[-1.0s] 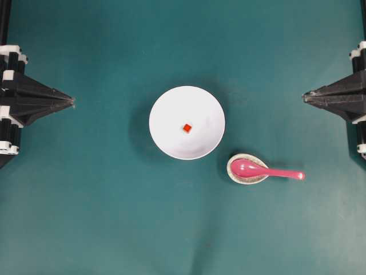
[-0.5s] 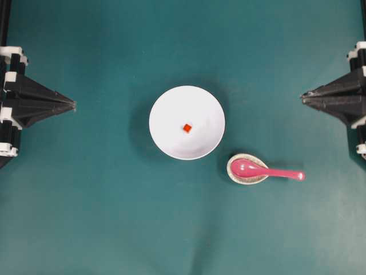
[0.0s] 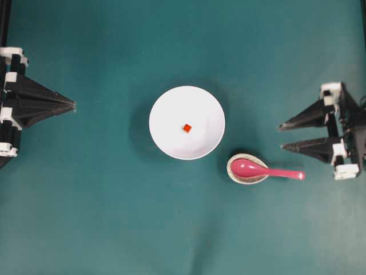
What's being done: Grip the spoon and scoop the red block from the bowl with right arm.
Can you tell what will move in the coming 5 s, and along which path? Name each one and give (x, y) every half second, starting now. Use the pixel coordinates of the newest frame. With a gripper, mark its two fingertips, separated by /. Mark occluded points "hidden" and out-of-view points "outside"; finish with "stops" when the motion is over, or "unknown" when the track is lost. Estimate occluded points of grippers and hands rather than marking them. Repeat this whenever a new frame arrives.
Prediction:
pink spoon: (265, 171) (265, 171) (265, 171) (264, 171) (262, 170) (249, 155) (231, 135) (221, 131) (212, 127) (205, 125) (203, 124)
red block: (187, 128) (187, 128) (187, 128) (187, 128) (187, 128) (187, 128) (186, 128) (182, 128) (178, 127) stops
robot's right gripper: (287, 156)/(282, 121) (277, 181)/(278, 150) (279, 187)/(282, 157) (282, 188)/(284, 161) (279, 187)/(280, 168) (268, 167)/(271, 149) (244, 146)/(250, 133) (223, 149)/(230, 136) (224, 138)/(231, 122) (209, 133)/(216, 117) (200, 132)/(207, 116)

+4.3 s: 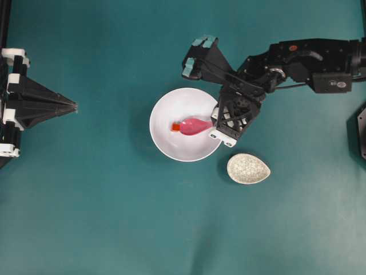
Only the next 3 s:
pink spoon: (205, 125) (204, 124) (202, 124) (202, 122) (205, 115) (208, 108) (210, 102)
red block: (176, 127) (176, 126) (177, 124) (179, 121) (183, 113) (188, 106) (192, 99)
robot's right gripper: (212, 134)/(219, 118) (205, 133)/(212, 118) (197, 133)/(204, 117) (211, 131)/(218, 115) (229, 118)/(234, 100) (233, 116)/(238, 97) (233, 116)/(238, 97)

